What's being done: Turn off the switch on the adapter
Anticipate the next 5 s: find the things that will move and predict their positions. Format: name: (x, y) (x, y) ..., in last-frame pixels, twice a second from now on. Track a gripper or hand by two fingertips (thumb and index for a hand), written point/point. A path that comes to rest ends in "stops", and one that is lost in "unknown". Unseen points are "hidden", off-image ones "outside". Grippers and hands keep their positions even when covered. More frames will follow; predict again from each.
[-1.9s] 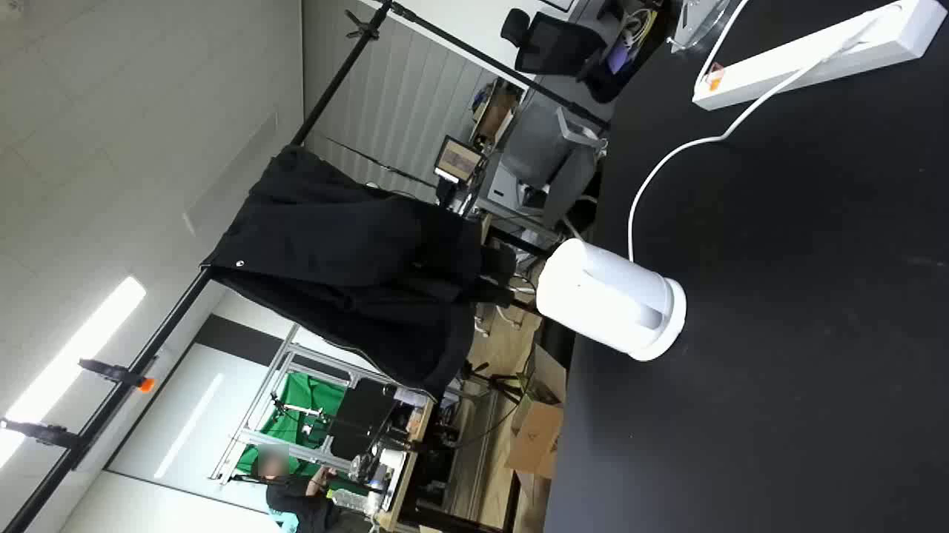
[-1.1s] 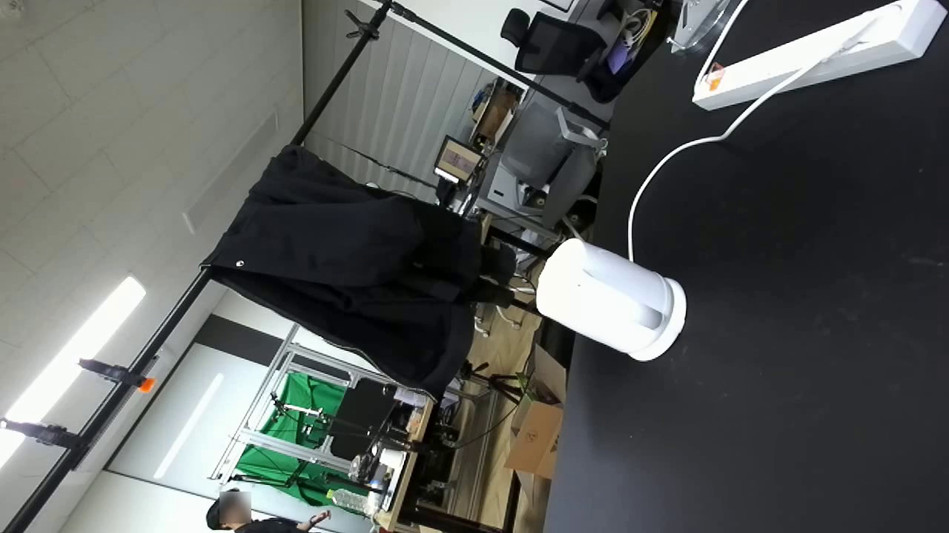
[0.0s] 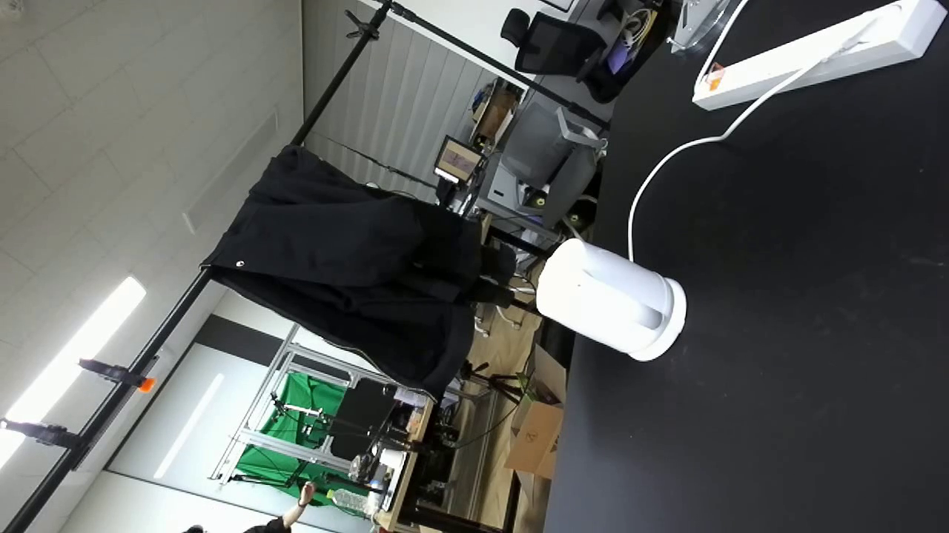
human hand on the left: outside (242, 483)/(235, 485) (227, 492)/(221, 493) (233, 458)/(230, 450) (244, 439)/(239, 434) (256, 425)/(250, 422) (251, 431)/(246, 427) (246, 437)/(241, 432) (242, 443)/(237, 437) outside outside
human hand on the right: (305, 487)/(311, 483) (267, 488)/(272, 482) (240, 474)/(236, 468) (248, 447)/(243, 440) (253, 442)/(246, 436) (266, 427)/(259, 421) (261, 433)/(254, 427) (255, 439)/(249, 433) (257, 443)/(251, 437) (303, 434)/(303, 429) (349, 426)/(354, 421)

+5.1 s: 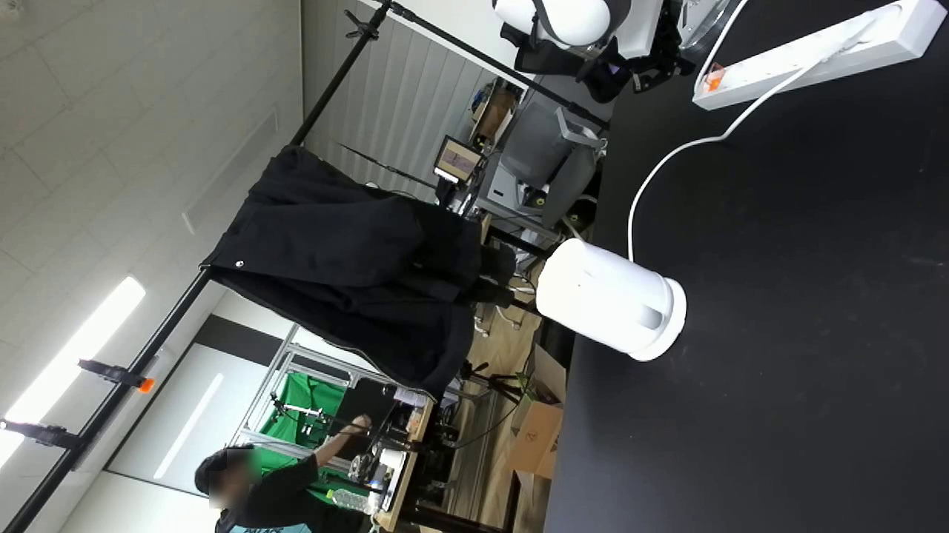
white power strip: (823, 55) (823, 55) (823, 55) (823, 55) (823, 55) (821, 55) (813, 61) (802, 67) stops
black robot gripper: (690, 73)/(692, 67) (691, 73)/(694, 67) (696, 74)/(699, 68) (705, 78)/(708, 72) (710, 83)/(713, 77) (710, 83)/(713, 77) (706, 84)/(709, 78) (701, 86)/(704, 80) (697, 86)/(700, 80) (682, 83)/(685, 78) (664, 70)/(667, 64)
human hand on the left: outside (230, 477)/(224, 472) (229, 454)/(223, 448) (220, 433)/(212, 432) (228, 395)/(221, 394) (248, 363)/(241, 362) (259, 345)/(257, 352) outside outside outside outside
human hand on the right: (362, 423)/(368, 419) (335, 361)/(339, 355) (322, 343)/(326, 339) outside outside outside outside outside outside outside outside

